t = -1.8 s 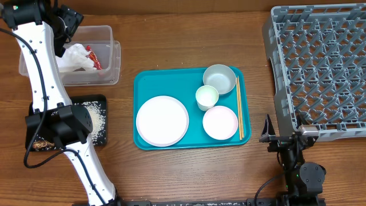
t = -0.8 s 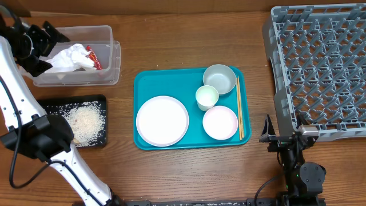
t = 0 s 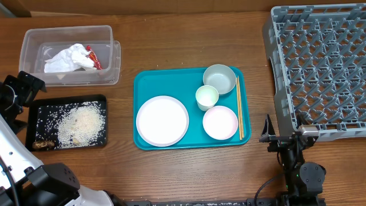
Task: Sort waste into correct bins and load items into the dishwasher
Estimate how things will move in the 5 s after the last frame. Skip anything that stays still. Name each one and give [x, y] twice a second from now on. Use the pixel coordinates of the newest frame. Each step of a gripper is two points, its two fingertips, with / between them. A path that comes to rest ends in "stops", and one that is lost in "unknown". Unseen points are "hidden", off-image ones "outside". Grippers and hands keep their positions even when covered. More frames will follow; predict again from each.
small pink plate: [220, 122] [220, 122] [220, 122] [220, 122] [220, 122] [220, 122] hidden [220, 122] hidden hidden [226, 128]
robot's right gripper: [268, 115]/[298, 115] [268, 115]/[298, 115] [268, 115]/[298, 115] [244, 135]/[253, 121] [262, 123]/[274, 119] [238, 113]/[263, 117] [201, 128]/[229, 127] [191, 120]/[215, 120] [197, 125]/[213, 125] [202, 124]/[213, 125] [210, 126]/[211, 126]

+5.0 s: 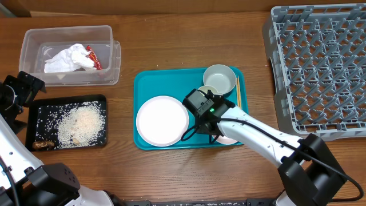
small pink plate: [226, 128] [241, 114] [316, 74] [363, 50] hidden hidden hidden hidden hidden hidden hidden
robot's right gripper: [210, 126]/[211, 126] [223, 108]/[223, 108] [320, 52]/[320, 52] outside outside outside outside outside outside outside outside

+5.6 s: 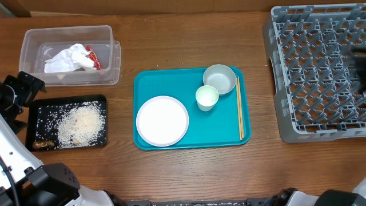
robot's right gripper: [341, 52]/[346, 63] [214, 83]/[234, 84] [184, 97]/[202, 96] [198, 98]/[199, 98] [240, 42]/[240, 42] outside outside outside outside outside outside

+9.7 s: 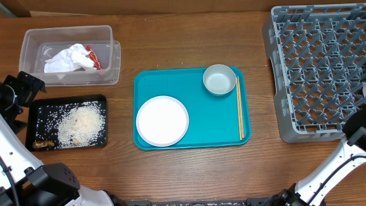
robot's right gripper: outside outside outside outside outside outside outside outside outside [349, 4]/[354, 26] [210, 57]/[237, 57]

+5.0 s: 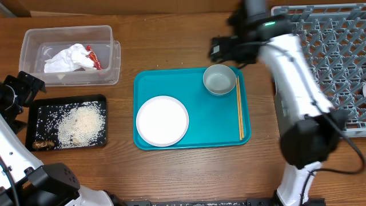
grey bowl: [219, 80] [220, 80] [225, 78] [261, 37] hidden [344, 18] [346, 23] [350, 35] [351, 45] [353, 48] [353, 48]
robot's right gripper: [207, 59]/[233, 59] [202, 79]/[215, 79] [209, 80]/[209, 80] [275, 10]/[275, 10] outside [350, 8]/[350, 8] [354, 14]/[354, 14] [361, 28]/[360, 32] outside outside [353, 34]/[353, 35]

